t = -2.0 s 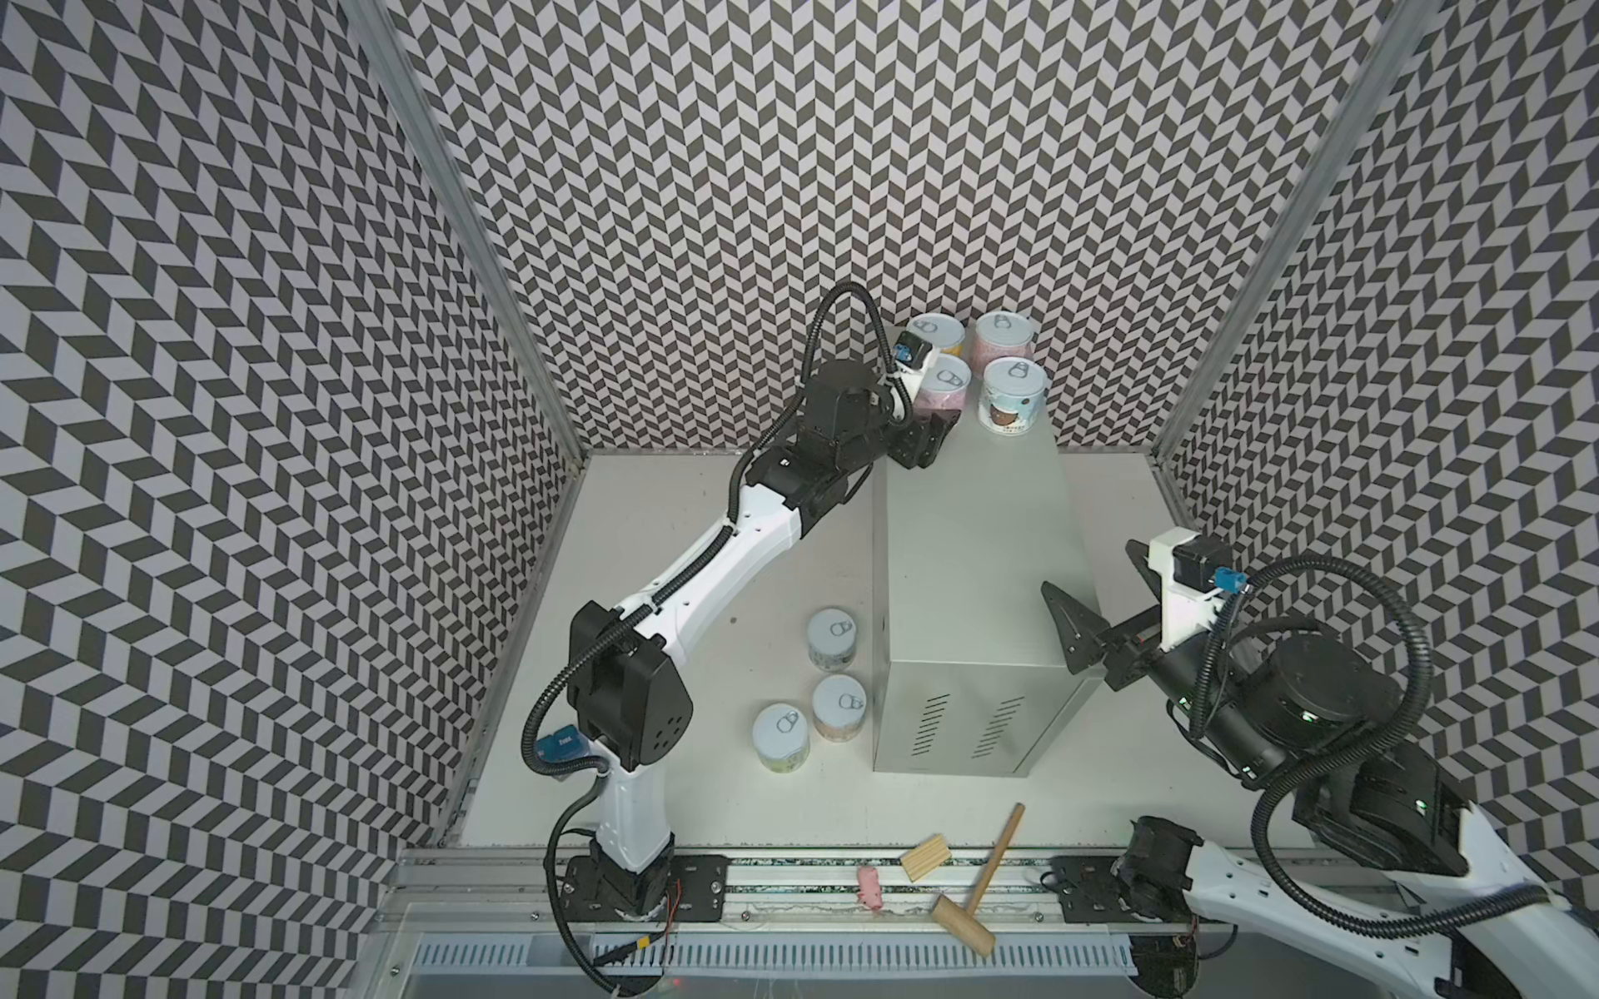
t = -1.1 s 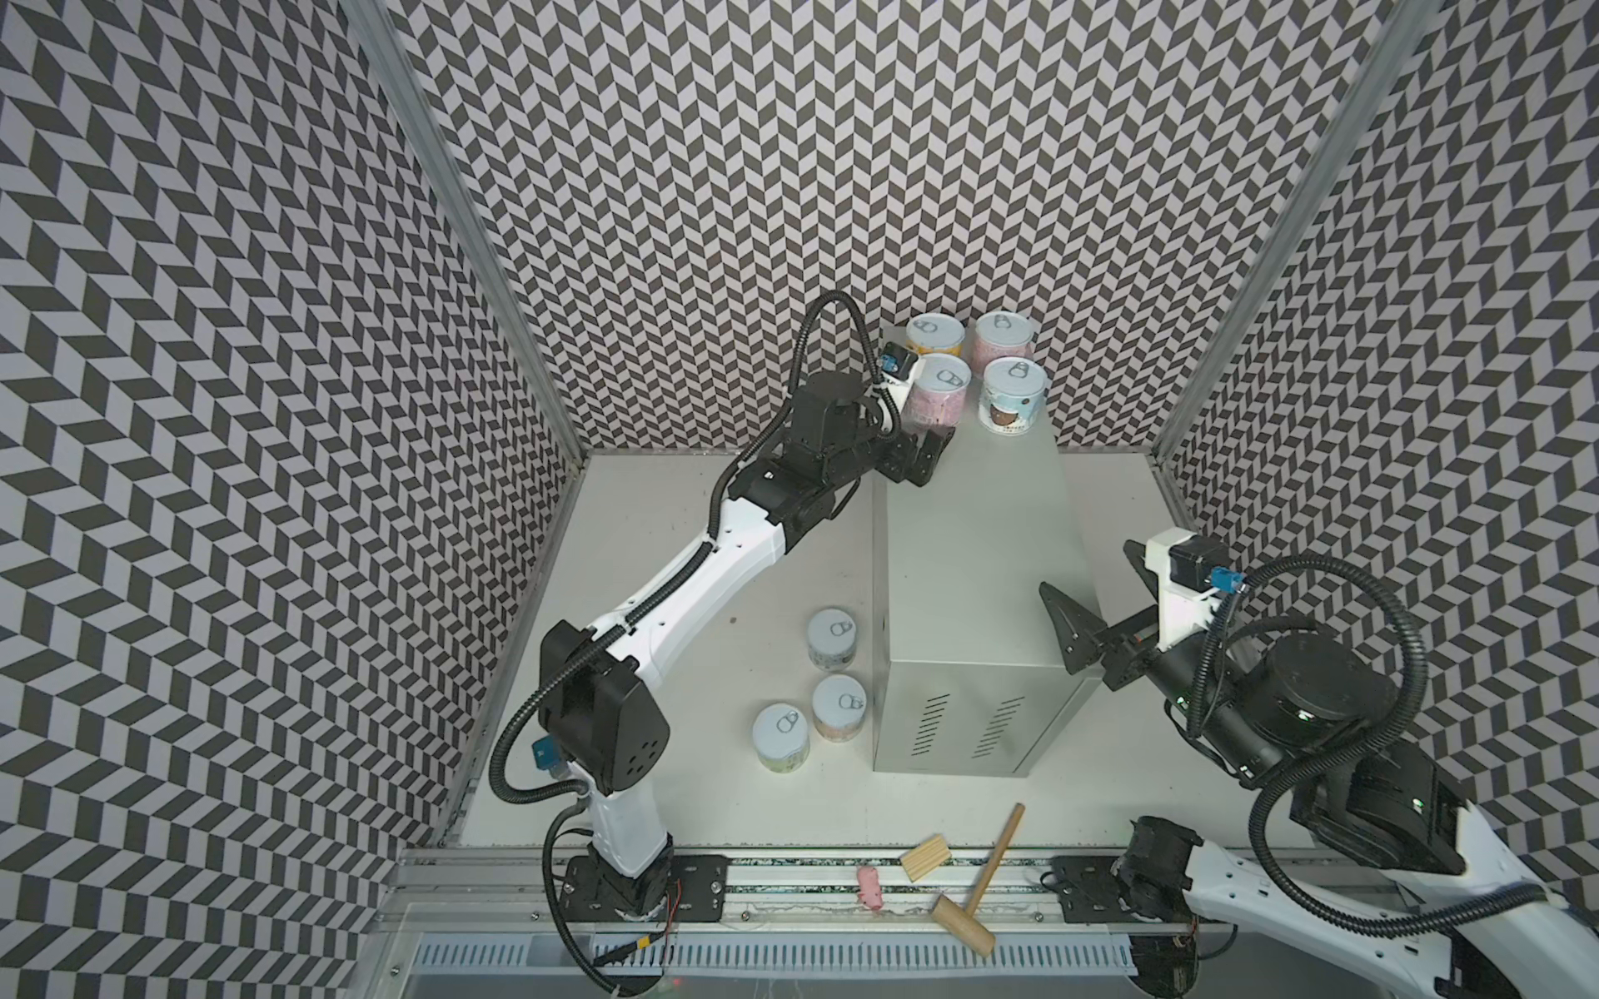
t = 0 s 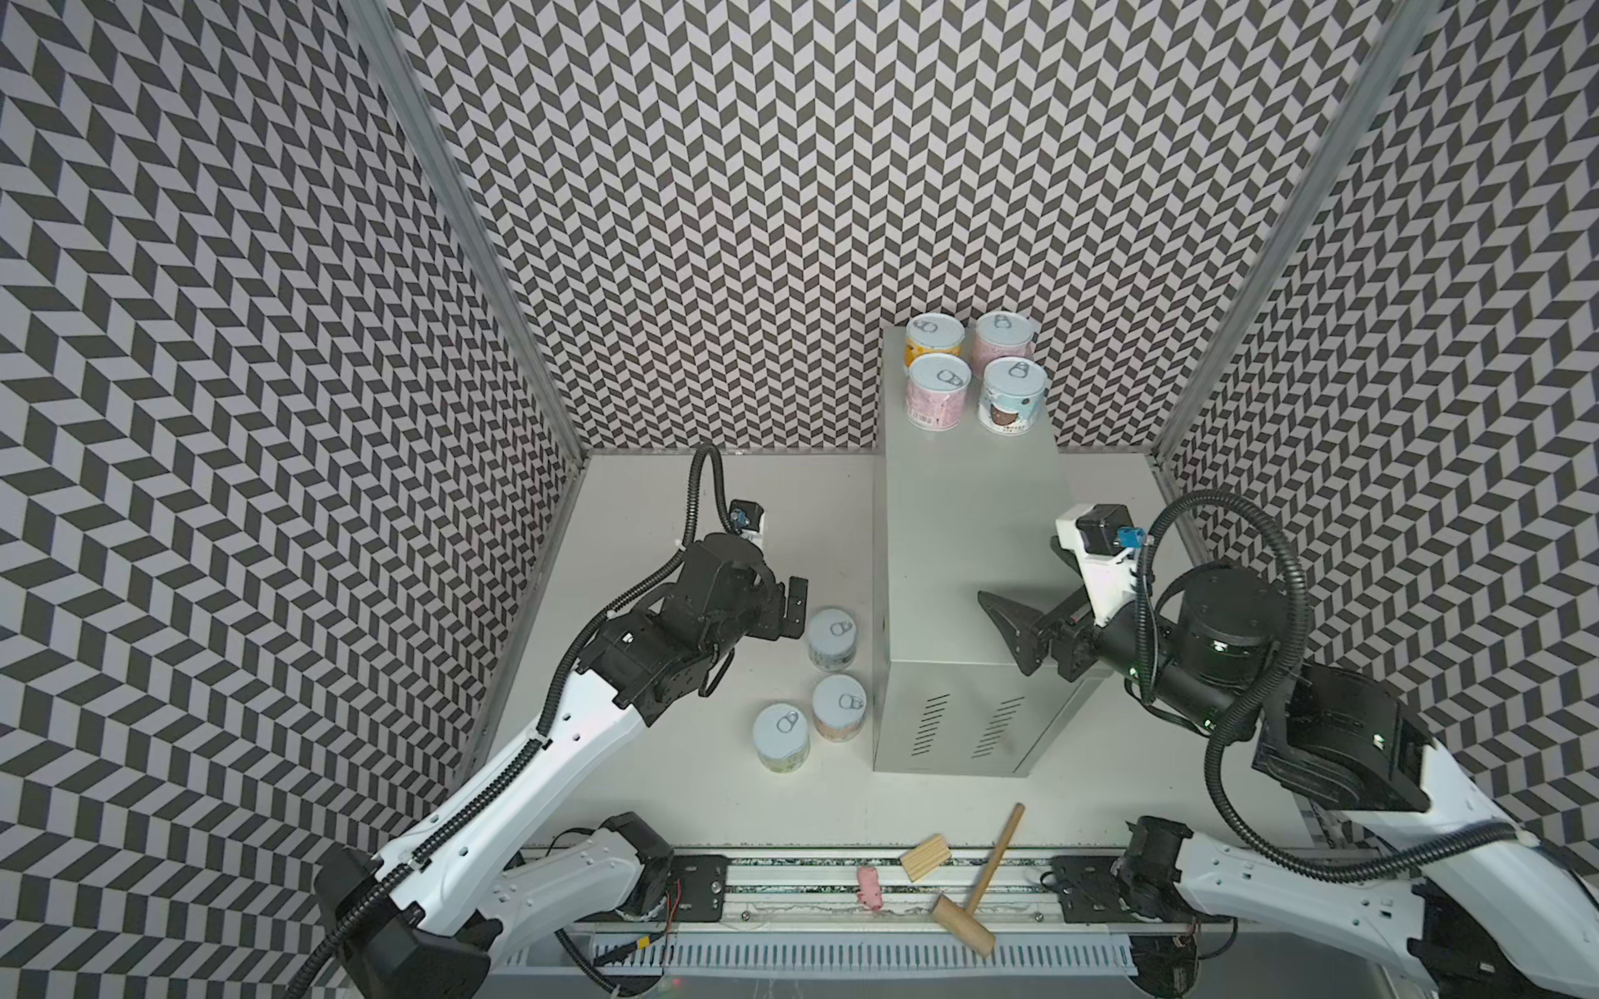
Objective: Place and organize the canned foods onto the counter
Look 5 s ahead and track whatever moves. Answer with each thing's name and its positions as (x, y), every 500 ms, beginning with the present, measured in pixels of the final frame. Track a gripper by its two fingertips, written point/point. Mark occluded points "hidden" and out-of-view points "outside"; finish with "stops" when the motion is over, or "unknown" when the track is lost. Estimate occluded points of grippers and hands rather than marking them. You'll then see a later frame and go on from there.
green-labelled can: (780, 737) (780, 737) (780, 737) (784, 739) (791, 742) (792, 742) (790, 738) hidden hidden hidden (802, 524)
robot's left gripper: (732, 572)/(804, 584) (737, 669)/(804, 664) (737, 714)/(804, 703) (737, 744)/(805, 737) (748, 738)/(816, 731) (760, 740)/(828, 741) (762, 737)/(818, 739) (755, 694)/(805, 696) (732, 591)/(784, 594) (742, 532)/(796, 541) (768, 519)/(818, 539)
robot's right gripper: (981, 593)/(1046, 542) (897, 675)/(936, 593) (848, 723)/(880, 625) (874, 715)/(909, 620) (880, 715)/(916, 621) (882, 710)/(919, 617) (877, 707)/(915, 613) (879, 703)/(917, 608) (915, 691)/(959, 599) (922, 700)/(963, 605) (893, 681)/(938, 585)

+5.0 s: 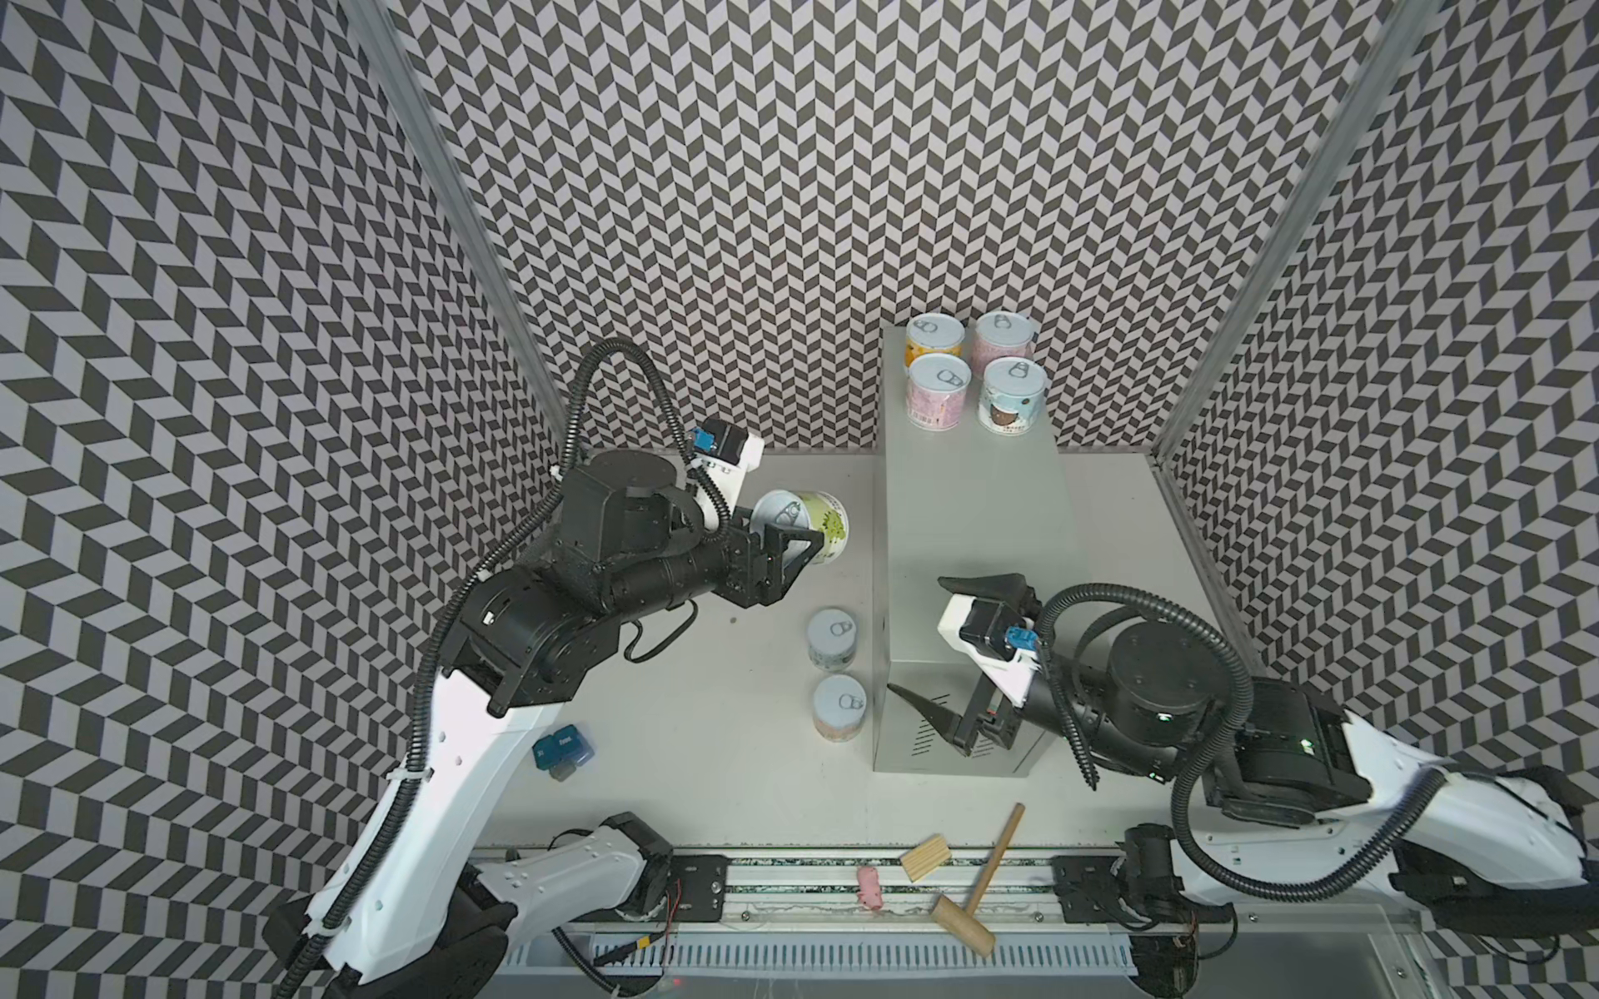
green-labelled can: (802, 524) (829, 548) (847, 566) (854, 570) (860, 571) (880, 561) (962, 543) (1050, 547) (1045, 546) (1036, 521) (1035, 516)
robot's left gripper: (768, 519)/(818, 539) (800, 536)/(844, 570) (820, 560)/(860, 603) (832, 565)/(872, 608) (833, 563)/(874, 605) (838, 550)/(892, 612) (814, 501)/(878, 563) (835, 489)/(899, 550) (840, 464)/(912, 512) stops
robot's right gripper: (893, 681)/(938, 585) (854, 655)/(904, 562) (836, 634)/(885, 545) (828, 625)/(873, 542) (834, 608)/(870, 543) (851, 595)/(890, 533) (921, 570)/(970, 517) (1026, 557)/(1082, 524) (1008, 556)/(1063, 530) (1004, 523)/(1057, 504) (1002, 519)/(1053, 499)

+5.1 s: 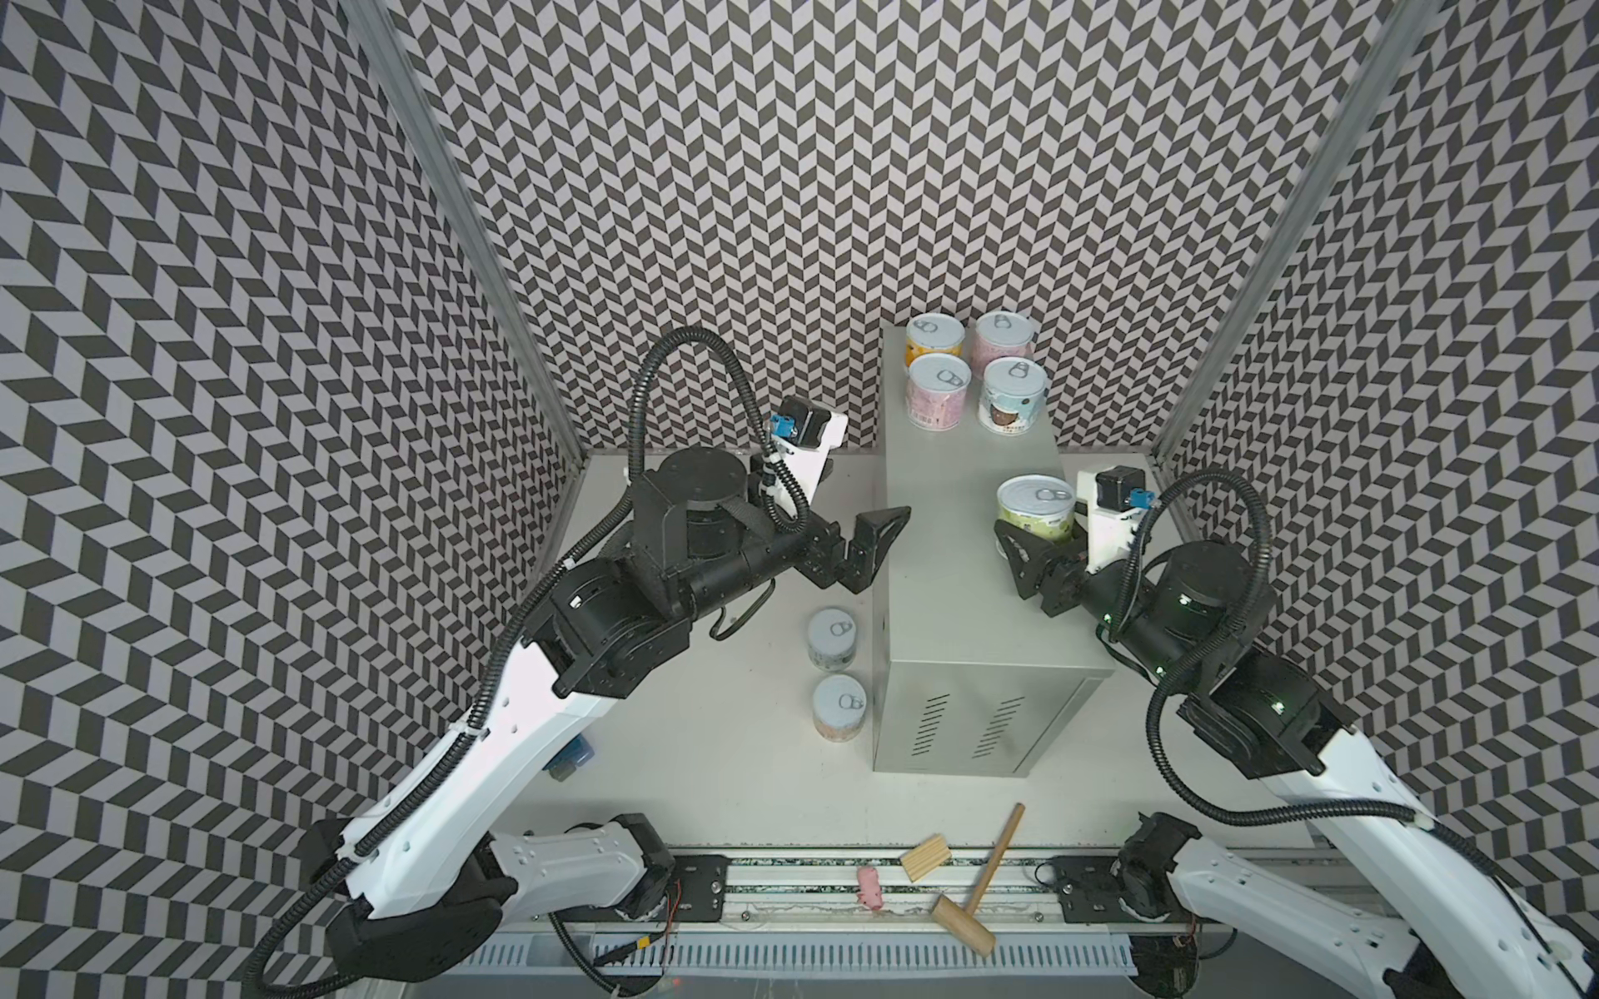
green-labelled can: (1034, 514) (1038, 522) (1041, 528) (1043, 533) (1043, 528) (1036, 492) (1030, 457) (1024, 445) (1022, 439) stops
robot's left gripper: (834, 466)/(908, 511) (837, 470)/(910, 515) (833, 471)/(906, 517) (839, 475)/(909, 525) (898, 509)/(956, 578) (894, 516)/(953, 585) (881, 510)/(943, 578) stops
robot's right gripper: (1001, 522)/(1051, 500) (1006, 531)/(1056, 508) (1008, 547)/(1061, 520) (1015, 558)/(1079, 524) (1022, 555)/(1074, 530) (995, 505)/(1044, 488) (1005, 471)/(1052, 459) (999, 463)/(1045, 450) (997, 456)/(1043, 444) stops

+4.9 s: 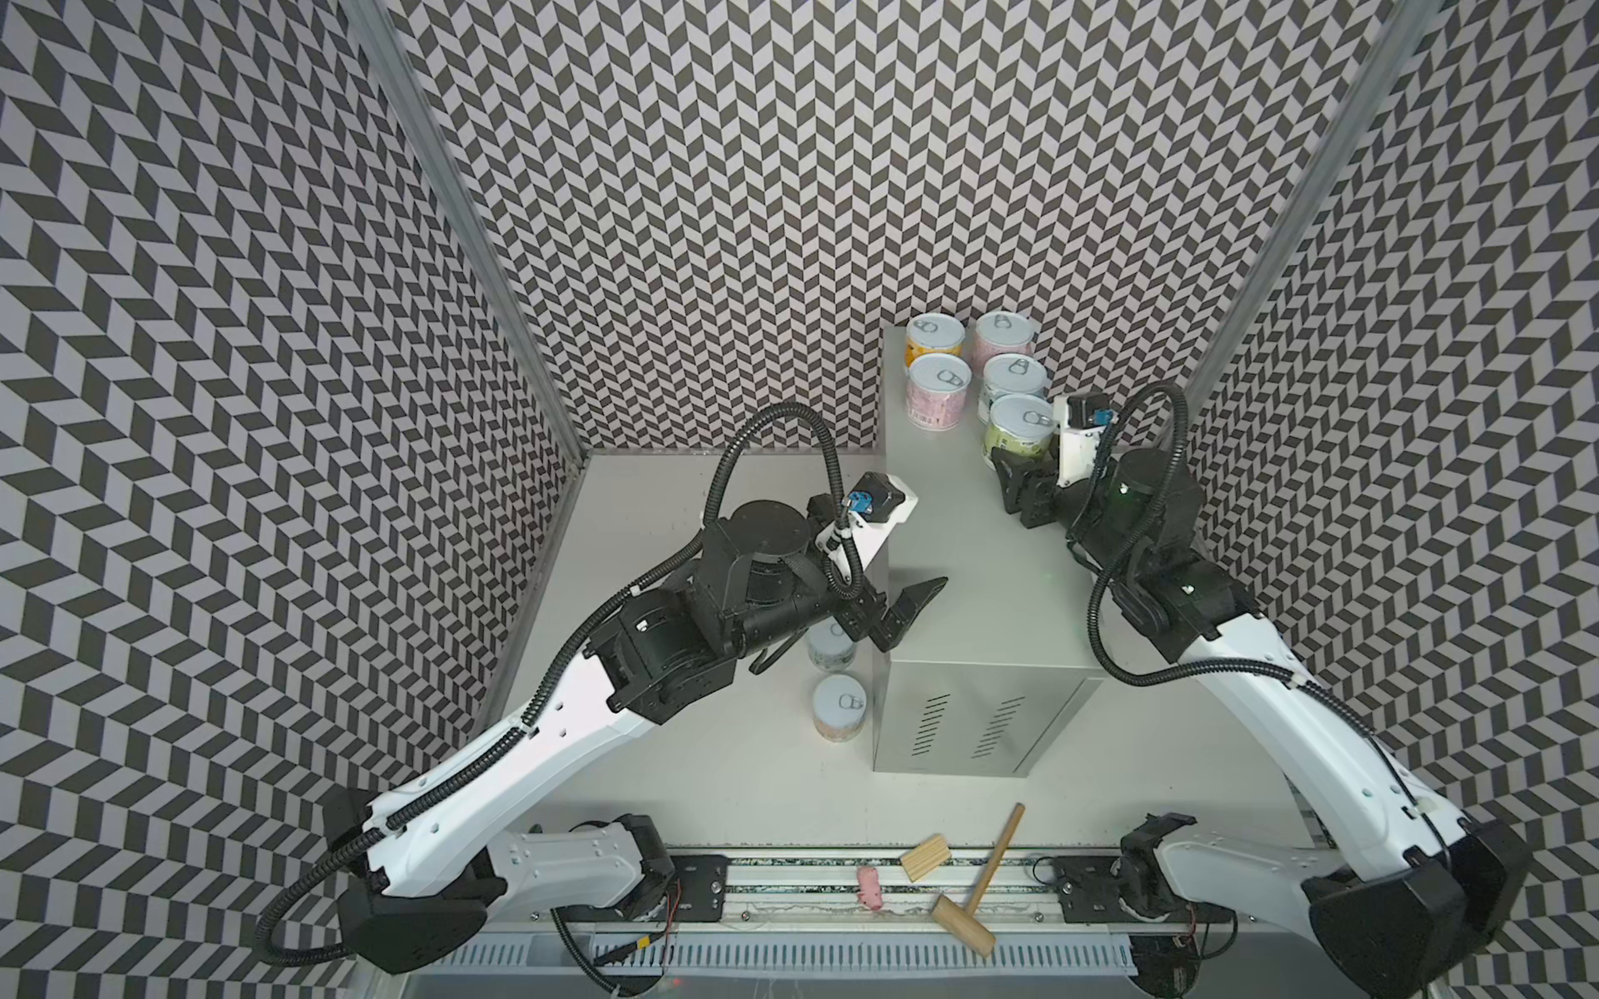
robot's left gripper: (881, 512)/(943, 580) (881, 511)/(943, 579) (881, 511)/(943, 579) (881, 511)/(943, 579) (887, 514)/(949, 580) (888, 491)/(955, 552) (906, 456)/(982, 498) (875, 449)/(951, 474) (887, 451)/(960, 474) (890, 439)/(963, 461) (887, 432)/(961, 455)
robot's right gripper: (996, 449)/(1041, 437) (999, 451)/(1044, 438) (999, 452)/(1046, 439) (1002, 466)/(1071, 448) (1089, 429)/(1170, 420) (1136, 422)/(1203, 429) (1107, 447)/(1165, 452) (1087, 453)/(1141, 453) stops

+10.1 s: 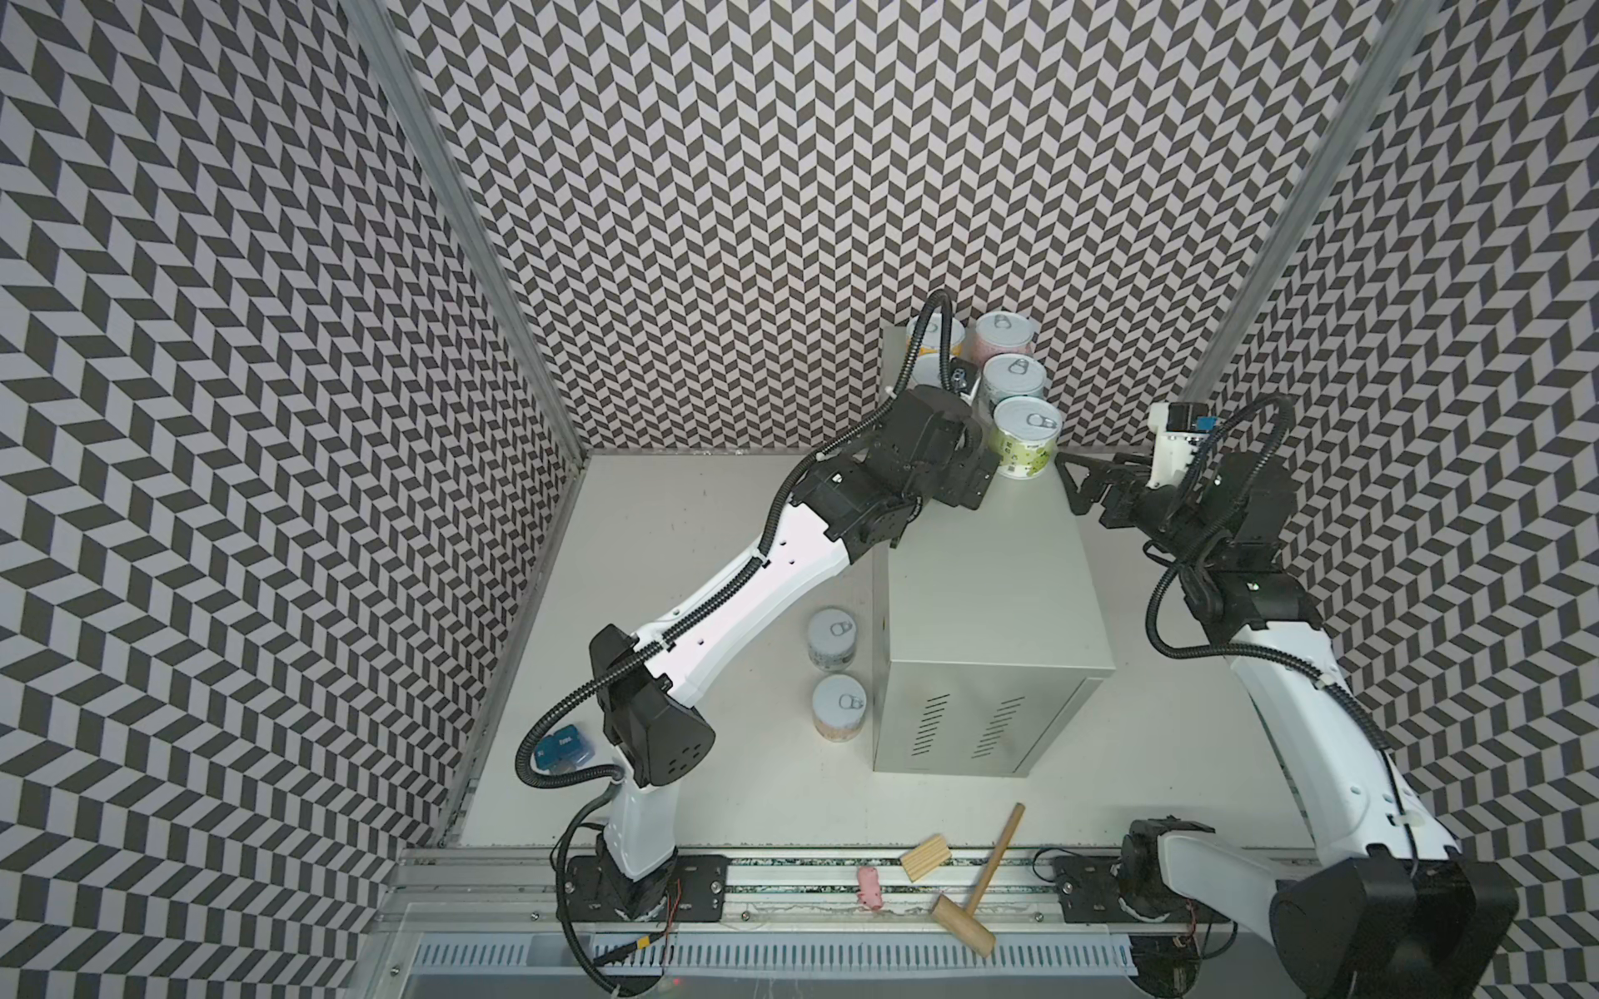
robot's left gripper: (912, 424)/(983, 455) (910, 424)/(982, 454) (910, 424)/(982, 454) (905, 425)/(976, 455) (911, 427)/(982, 459) (914, 428)/(984, 460) (914, 428)/(985, 460) (916, 428)/(986, 460) (899, 432)/(971, 462) (814, 448)/(891, 474) (726, 479)/(802, 490)
robot's right gripper: (1055, 457)/(1108, 453) (1050, 456)/(1103, 450) (1049, 456)/(1102, 449) (1053, 453)/(1108, 448) (1053, 454)/(1109, 449) (1053, 454)/(1108, 449) (1052, 454)/(1107, 449) (1052, 454)/(1107, 449) (1053, 454)/(1107, 449) (1065, 461)/(1124, 460) (1076, 465)/(1151, 451)

